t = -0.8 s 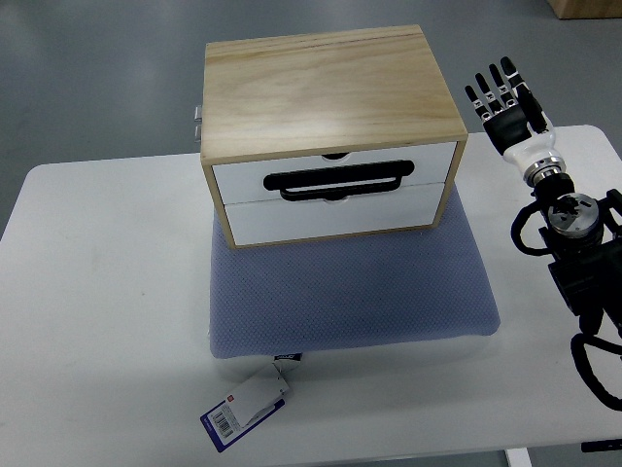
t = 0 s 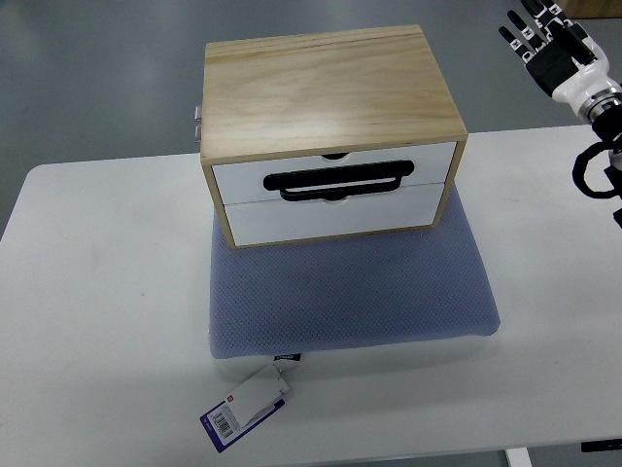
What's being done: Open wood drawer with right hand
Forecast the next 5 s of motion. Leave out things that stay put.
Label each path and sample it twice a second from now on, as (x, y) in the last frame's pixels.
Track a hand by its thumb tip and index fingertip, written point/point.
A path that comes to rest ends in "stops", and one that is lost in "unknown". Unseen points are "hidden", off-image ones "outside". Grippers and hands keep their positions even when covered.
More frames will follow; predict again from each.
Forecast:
white-front wooden drawer with black handle: (336, 173) (336, 173) (336, 173) (336, 173) (336, 173) (336, 173) (336, 173) (336, 177) (337, 186) (341, 196) (344, 206)
right robot hand: (555, 26)/(539, 0) (423, 23)/(433, 0) (343, 51)/(363, 24) (339, 123)/(347, 83) (335, 195)/(331, 142) (341, 239)/(330, 179) (357, 242)/(348, 185) (362, 251)/(356, 192) (364, 261)/(357, 204) (372, 279)/(359, 224) (382, 302)/(362, 248)

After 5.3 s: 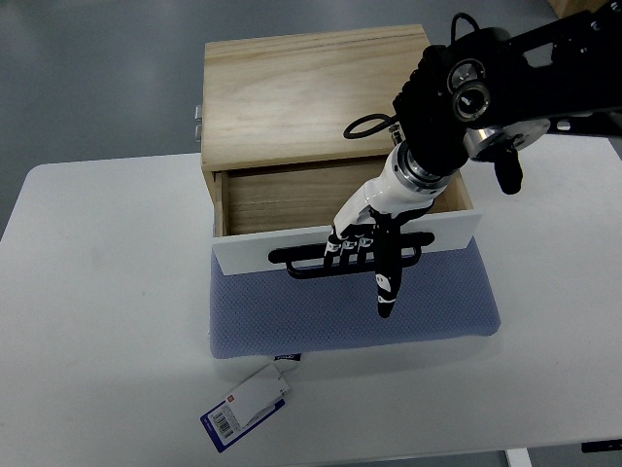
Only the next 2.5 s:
right robot hand: (384, 314)/(363, 261) (369, 287)/(353, 231) outside outside (556, 26)/(532, 7) (538, 62)/(523, 31)

